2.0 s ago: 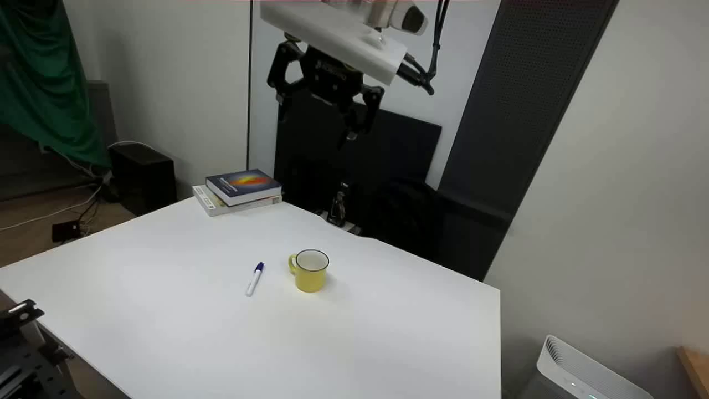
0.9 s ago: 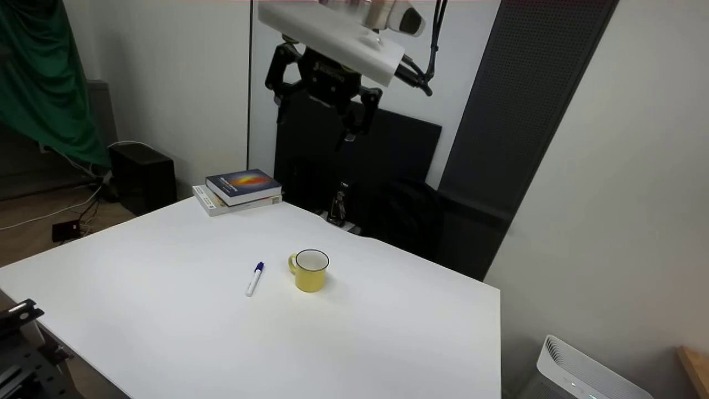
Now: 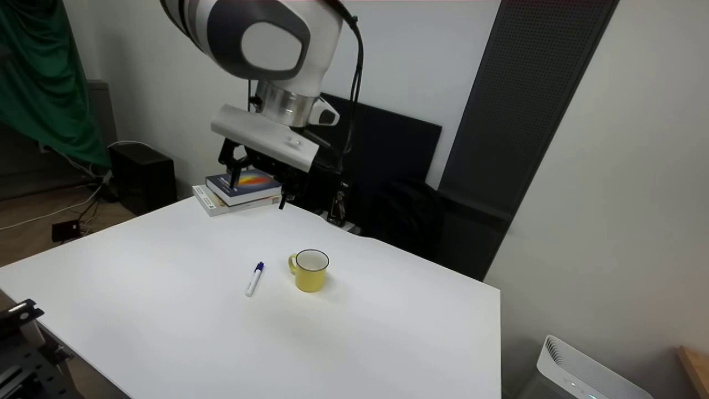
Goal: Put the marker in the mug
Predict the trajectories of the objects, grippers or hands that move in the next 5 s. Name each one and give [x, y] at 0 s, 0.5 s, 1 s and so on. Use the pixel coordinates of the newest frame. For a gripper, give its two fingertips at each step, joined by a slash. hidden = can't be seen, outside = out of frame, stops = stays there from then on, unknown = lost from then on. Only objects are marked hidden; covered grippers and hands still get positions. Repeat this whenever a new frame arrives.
gripper: [281, 205]/[237, 187] [269, 218]/[228, 208] [272, 238]/[232, 235] [271, 252]/[232, 249] [271, 257]/[232, 255] [271, 257]/[232, 255] [269, 268]/[230, 266] [278, 282]/[242, 280] [280, 275]/[248, 275] [279, 275]/[248, 273] [273, 283]/[243, 280]

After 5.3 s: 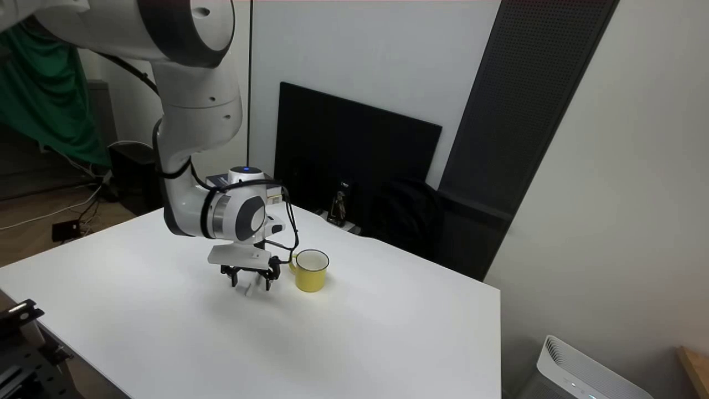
white marker with blue cap: [255, 279] [259, 280] [264, 281] [278, 267] [280, 240] [293, 232] stops
gripper: [268, 286]/[237, 283] [263, 290]/[242, 287] [264, 291]/[256, 290] [283, 279]/[276, 278] [285, 249]/[278, 248] [296, 241]/[289, 240] [306, 246]/[299, 243] [297, 246]/[292, 241] [296, 247]/[292, 241] [298, 246]/[297, 239] [292, 245]/[292, 238]

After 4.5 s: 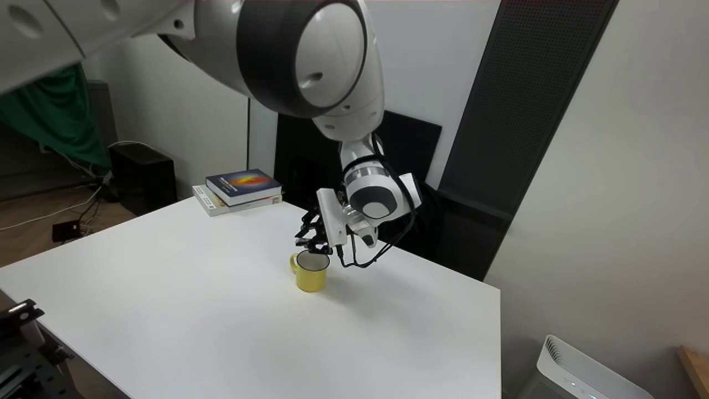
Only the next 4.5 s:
white marker with blue cap: [302, 235] [296, 235] [293, 238] [289, 241] [289, 246] [297, 254] [303, 261] [308, 267] stops
gripper: [298, 247]/[297, 239] [292, 245]/[291, 238] [291, 247]/[291, 239] [283, 249]/[283, 242] [284, 256]/[284, 248] [295, 262]/[295, 255] [296, 268]/[297, 261] [292, 274]/[294, 254] [289, 265]/[282, 235] [283, 241]/[262, 216]

